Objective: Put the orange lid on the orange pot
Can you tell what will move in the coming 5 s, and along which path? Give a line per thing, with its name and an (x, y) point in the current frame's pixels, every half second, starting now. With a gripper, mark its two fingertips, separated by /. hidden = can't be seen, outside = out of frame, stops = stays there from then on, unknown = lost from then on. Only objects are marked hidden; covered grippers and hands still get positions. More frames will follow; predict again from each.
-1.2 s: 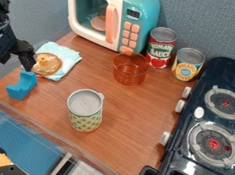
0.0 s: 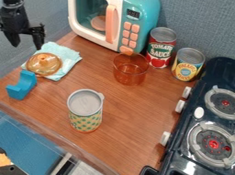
orange transparent lid: (44, 64) (44, 65) (44, 66) (49, 63) (72, 46) (102, 42) (127, 49) (130, 57) (130, 62) stops
black robot gripper: (16, 46)/(39, 49) (23, 52)/(42, 55) (31, 57)/(45, 60) (41, 58)/(53, 61) (65, 41)/(77, 43) (95, 36)/(107, 39) (119, 42)/(131, 46) (123, 50)/(134, 54) (123, 56)/(134, 60) (121, 55)/(138, 61) (121, 48)/(142, 56)

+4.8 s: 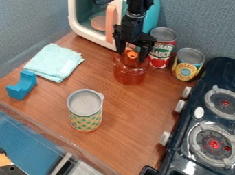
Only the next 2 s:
black robot gripper: (120, 54)/(141, 62) (122, 39)/(144, 48) (118, 34)/(140, 43) stops

